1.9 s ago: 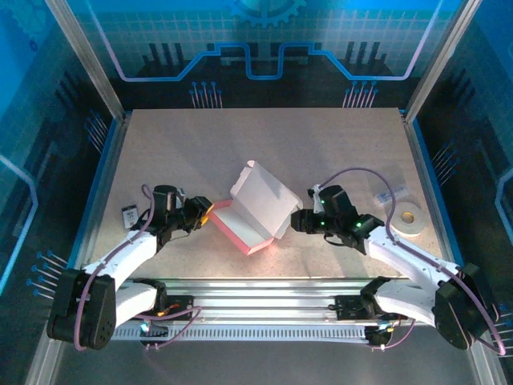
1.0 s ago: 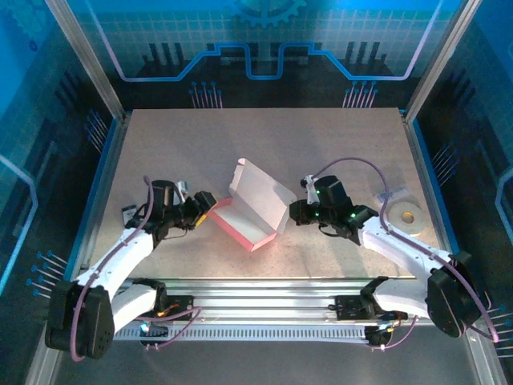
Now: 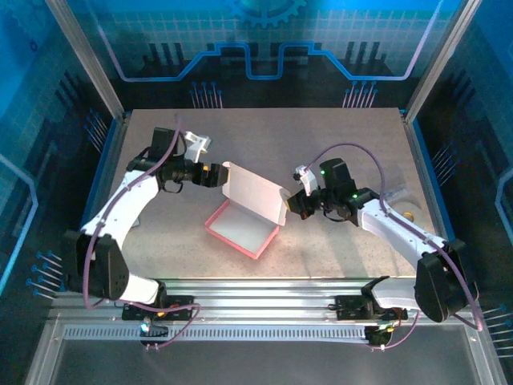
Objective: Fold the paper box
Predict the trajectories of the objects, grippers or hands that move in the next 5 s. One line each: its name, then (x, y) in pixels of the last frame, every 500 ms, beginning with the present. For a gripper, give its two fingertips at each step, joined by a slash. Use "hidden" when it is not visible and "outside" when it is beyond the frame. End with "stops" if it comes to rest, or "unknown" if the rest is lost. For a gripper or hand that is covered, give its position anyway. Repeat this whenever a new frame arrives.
pink paper box: (248, 210) (248, 212) (248, 213) (250, 212) (252, 210) (254, 211) (258, 207) (256, 208) (255, 213) (255, 220) (253, 225)
robot's left gripper: (208, 169)/(228, 175) (218, 169)/(232, 176) (224, 170)/(232, 175) (228, 177)/(230, 178) (229, 177)/(230, 178) (227, 181)/(229, 182) (226, 181)/(228, 181) (223, 180)/(225, 180) (221, 193)/(224, 193) (222, 207)/(225, 207) (220, 218)/(223, 217)
robot's right gripper: (287, 203)/(287, 202) (286, 203)/(287, 203) (286, 203)/(287, 203) (288, 200)/(288, 200) (288, 198)/(292, 196) (290, 194)/(291, 194) (292, 182)/(293, 181) (286, 183)/(287, 183) (284, 190)/(285, 190) (284, 200)/(286, 200) (284, 212)/(286, 212)

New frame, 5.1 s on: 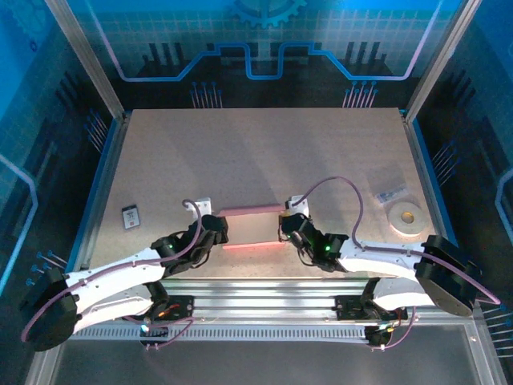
robot's left gripper: (219, 219)/(222, 219) (213, 229)/(219, 228) (209, 232)/(224, 230) (203, 218)/(230, 217) (208, 217)/(232, 212) (215, 217)/(236, 212) (216, 225)/(233, 220) (216, 234)/(231, 228) (216, 237)/(231, 231) (209, 239)/(228, 233) (221, 225)/(239, 222)
robot's right gripper: (284, 215)/(286, 215) (287, 220)/(289, 220) (290, 219)/(299, 217) (288, 200)/(306, 197) (268, 205)/(288, 202) (263, 207)/(279, 206) (267, 213)/(279, 213) (269, 222)/(278, 222) (269, 225)/(277, 226) (274, 224)/(283, 223) (265, 222)/(275, 221)

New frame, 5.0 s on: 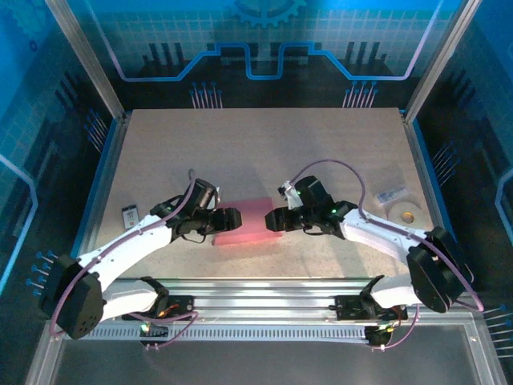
pink paper box: (246, 221) (246, 222) (246, 222) (246, 223) (246, 223) (246, 223) (246, 223) (246, 223) (246, 223) (251, 222) (257, 222)
robot's left gripper: (221, 225)/(239, 221) (223, 229)/(241, 226) (223, 231)/(241, 228) (224, 230)/(241, 226) (213, 223)/(238, 218) (202, 236)/(227, 229) (207, 240)/(231, 232) (212, 234)/(236, 226) (215, 231)/(238, 223) (218, 224)/(239, 214) (224, 219)/(242, 205)
robot's right gripper: (265, 222)/(275, 221) (264, 229)/(273, 228) (264, 231)/(274, 230) (264, 230)/(274, 229) (265, 220)/(289, 215) (266, 221)/(290, 215) (260, 229)/(284, 226) (257, 229)/(280, 226) (255, 227)/(277, 224) (260, 221)/(282, 218) (270, 215)/(293, 217)

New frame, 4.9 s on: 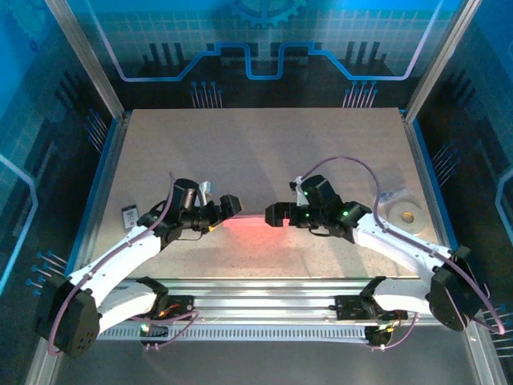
robot's left gripper: (223, 220)/(241, 208) (226, 220)/(243, 205) (219, 220)/(239, 209) (219, 215)/(233, 214) (222, 214)/(231, 214) (225, 214)/(229, 214) (226, 215)/(230, 215) (226, 217)/(229, 217) (223, 221)/(227, 221) stops
robot's right gripper: (267, 216)/(290, 216) (274, 215)/(298, 219) (281, 216)/(304, 216) (291, 219)/(303, 215) stops

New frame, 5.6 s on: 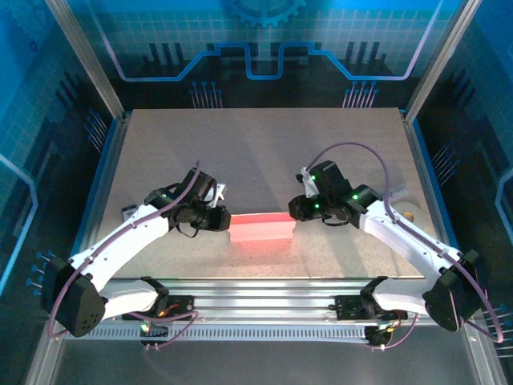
pink paper box: (261, 226) (261, 226) (261, 226) (261, 227) (260, 228) (259, 235) (259, 259) stops
robot's left gripper: (225, 223)/(228, 224) (226, 222)/(231, 223) (224, 223)/(230, 223) (220, 221)/(232, 220) (219, 215)/(231, 212) (215, 215)/(231, 211) (217, 219)/(229, 217) (219, 254)/(235, 251) (223, 258)/(240, 255) (223, 262)/(244, 258) (225, 263)/(249, 257)
robot's right gripper: (291, 209)/(297, 208) (291, 209)/(294, 208) (291, 210)/(294, 210) (290, 211)/(293, 211) (290, 212)/(293, 211) (287, 213)/(295, 211) (283, 215)/(293, 212) (284, 248)/(298, 246) (279, 261)/(298, 261) (274, 265)/(294, 265) (273, 265)/(292, 264)

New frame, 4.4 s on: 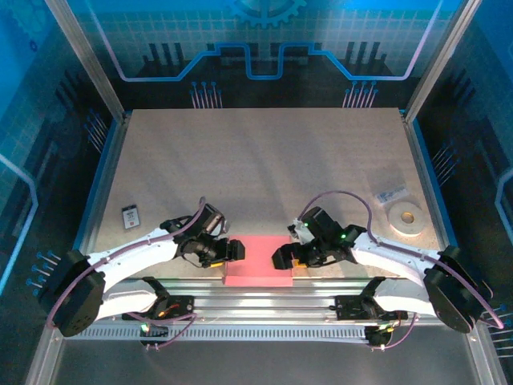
pink paper box: (259, 261) (258, 261) (261, 254) (262, 243) (264, 232) (266, 226) (269, 223) (269, 217) (269, 213) (269, 211) (269, 208)
robot's left gripper: (224, 262)/(243, 258) (224, 263)/(248, 257) (226, 258)/(248, 249) (229, 243)/(248, 229) (230, 232)/(247, 214) (233, 220)/(249, 201) (235, 220)/(250, 198) (235, 218)/(248, 194) (236, 210)/(248, 185) (237, 208)/(248, 182) (237, 204)/(248, 178)
robot's right gripper: (274, 265)/(295, 264) (273, 265)/(293, 264) (275, 256)/(294, 257) (279, 238)/(297, 241) (279, 224)/(297, 231) (281, 216)/(300, 225) (282, 207)/(301, 218) (282, 198)/(301, 211) (282, 193)/(301, 208) (283, 190)/(302, 206) (282, 186)/(301, 201)

